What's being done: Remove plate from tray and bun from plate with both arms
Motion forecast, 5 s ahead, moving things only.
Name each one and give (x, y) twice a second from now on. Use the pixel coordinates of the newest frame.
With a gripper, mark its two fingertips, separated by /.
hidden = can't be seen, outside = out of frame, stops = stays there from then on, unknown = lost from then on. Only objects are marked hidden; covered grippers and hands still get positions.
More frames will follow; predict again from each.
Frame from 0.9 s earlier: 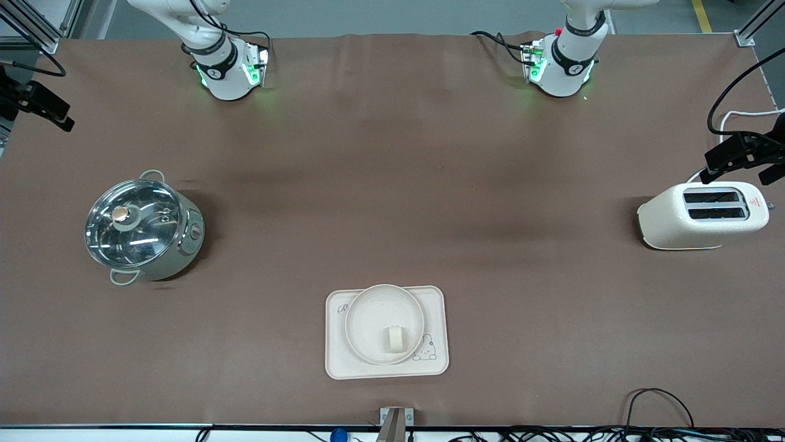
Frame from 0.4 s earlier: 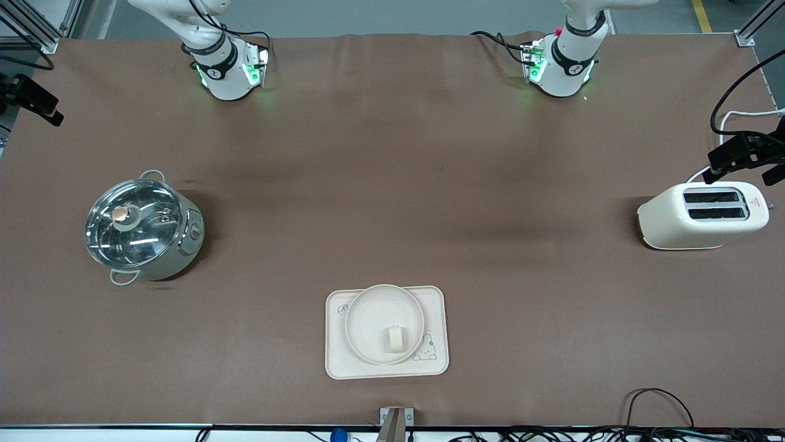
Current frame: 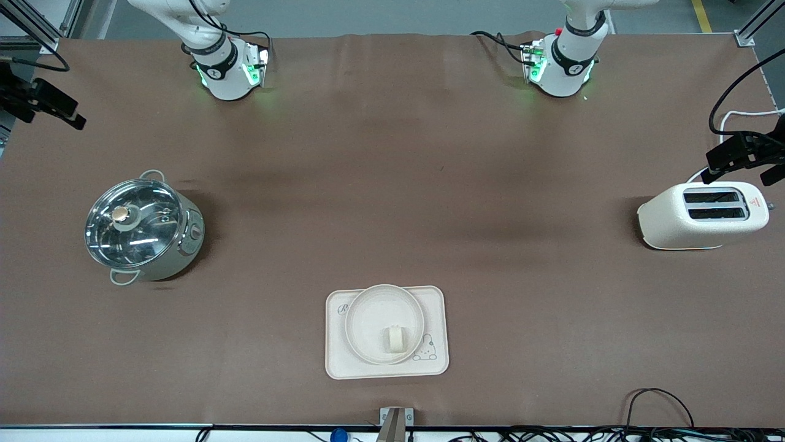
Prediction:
round white plate: (385, 324) (385, 324) (385, 324) (385, 324) (385, 324) (385, 324) (386, 324) (390, 318) (391, 308) (379, 264) (378, 242)
small white bun: (395, 339) (395, 339) (395, 339) (395, 339) (395, 339) (395, 339) (396, 339) (401, 335) (404, 328) (393, 281) (393, 258)
robot's left gripper: (706, 179)/(761, 181) (706, 179)/(761, 181) (706, 180)/(760, 181) (706, 180)/(760, 181) (704, 180)/(759, 181) (703, 180)/(758, 181) (703, 180)/(758, 181) (702, 180)/(757, 182) (638, 187)/(687, 188) (492, 218)/(532, 211) (431, 255)/(466, 246)
robot's right gripper: (34, 119)/(81, 125) (94, 175)/(138, 177) (182, 239)/(217, 243) (268, 291)/(297, 302) (317, 320)/(342, 332) (338, 328)/(355, 334) (349, 329)/(357, 331) (354, 337)/(356, 337) (355, 313)/(357, 313) (351, 257)/(352, 257) (347, 243)/(349, 243)

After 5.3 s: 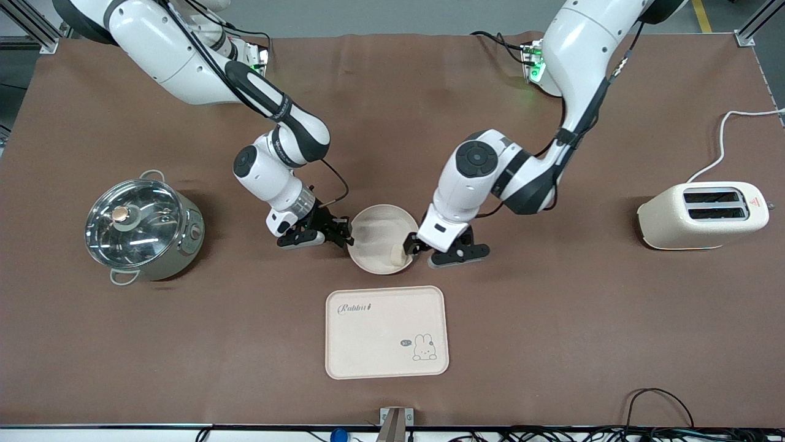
small white bun: (399, 255) (399, 255) (399, 255) (399, 254) hidden (507, 292) (511, 294) (487, 283) (474, 276) stops
robot's left gripper: (414, 257)/(448, 251) (388, 246)/(420, 242) (382, 249)/(413, 246) (392, 252)/(401, 251) (445, 275)/(448, 275) (507, 286)/(511, 286) (526, 289)/(556, 292) (553, 271)/(594, 275) (638, 209)/(691, 210) (682, 178)/(737, 179) (691, 164)/(746, 166)
robot's right gripper: (343, 244)/(351, 243) (324, 244)/(349, 241) (261, 237)/(293, 234) (153, 221)/(192, 222) (72, 185)/(120, 189) (27, 150)/(81, 155) (10, 129)/(65, 135) (7, 135)/(63, 140) (9, 138)/(64, 142) (9, 138)/(64, 143) (16, 139)/(68, 142)

